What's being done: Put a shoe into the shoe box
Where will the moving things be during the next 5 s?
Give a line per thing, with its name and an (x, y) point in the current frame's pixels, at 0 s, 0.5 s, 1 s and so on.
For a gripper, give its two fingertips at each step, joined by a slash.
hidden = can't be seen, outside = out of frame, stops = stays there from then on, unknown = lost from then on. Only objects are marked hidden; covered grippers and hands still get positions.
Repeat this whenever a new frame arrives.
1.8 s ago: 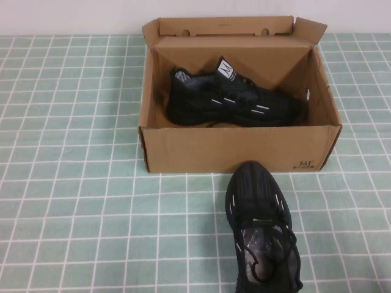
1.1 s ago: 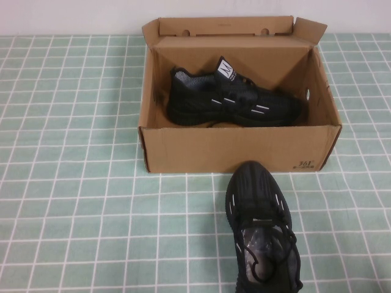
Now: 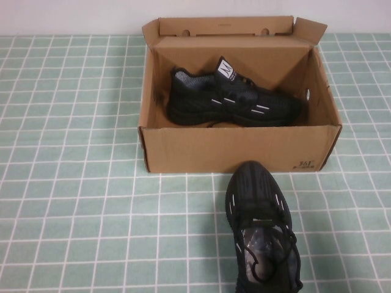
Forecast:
robot's right gripper: outside outside outside outside outside (286, 239)/(290, 237) (230, 276)/(265, 258) (220, 288)/(254, 271) (230, 258)/(264, 247) (226, 270)/(257, 258) (246, 273)/(248, 273)

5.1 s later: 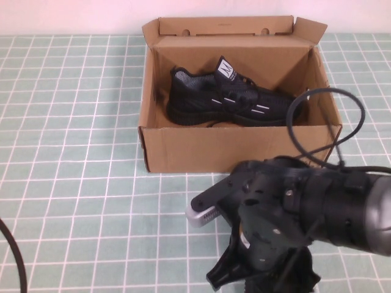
black sneaker: (271, 233) (269, 207) (288, 201) (299, 220) (300, 207) (296, 205) (301, 203) (304, 196) stops
robot's left gripper: outside outside (87, 196)/(87, 196) (169, 171)/(169, 171) (167, 177)/(177, 161) (187, 177)/(199, 142) (225, 164)/(241, 131) (228, 148)/(232, 141) (229, 148)/(233, 141) (229, 144)/(234, 138) (229, 144)/(234, 138)
robot's right gripper: (248, 271)/(249, 271) (267, 222)/(267, 222) (302, 220)/(302, 220) (317, 241)/(317, 240) (322, 228)/(322, 227) (319, 226)/(319, 225) (319, 226)/(319, 225) (319, 226)/(319, 225) (308, 251)/(340, 203) (374, 208)/outside (314, 132)/(351, 184)

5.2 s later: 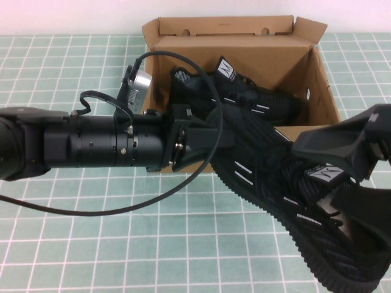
black sneaker: (302, 198) (304, 201) (304, 201) (304, 194) (301, 185) (305, 180) (330, 164) (357, 144) (369, 119) (365, 111) (318, 92)
robot's left gripper: (229, 144)/(234, 138) (232, 145)/(236, 140) (232, 145)/(236, 139) (231, 140)/(235, 134) (231, 138)/(235, 132) (227, 168)/(246, 148) (187, 147)/(202, 131) (189, 133)/(190, 132) (112, 111)/(113, 111) (92, 116)/(93, 116) (93, 125)/(93, 125)
robot's right gripper: (299, 147)/(332, 198) (303, 137)/(328, 189) (270, 131)/(296, 180) (257, 126)/(274, 147) (273, 135)/(273, 136) (271, 135)/(272, 136) (349, 118)/(350, 119) (369, 107)/(369, 107) (372, 103)/(372, 103) (345, 105)/(346, 105) (301, 78)/(302, 78)

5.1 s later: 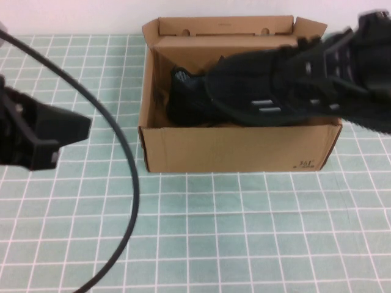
black sneaker: (307, 88) (270, 76) (240, 70) (235, 87) (230, 101) (227, 108) (230, 119) (237, 124) (240, 123) stops
robot's left gripper: (84, 128)/(84, 128) outside outside outside outside outside outside outside outside outside outside
robot's right gripper: (291, 65)/(291, 65) (242, 44)/(243, 44) (222, 55)/(222, 55) (220, 74)/(220, 74) (215, 79)/(215, 79) (214, 103)/(214, 103) (222, 112)/(222, 112) (226, 112)/(233, 115) (254, 96)/(275, 98) (301, 10)/(301, 10) outside

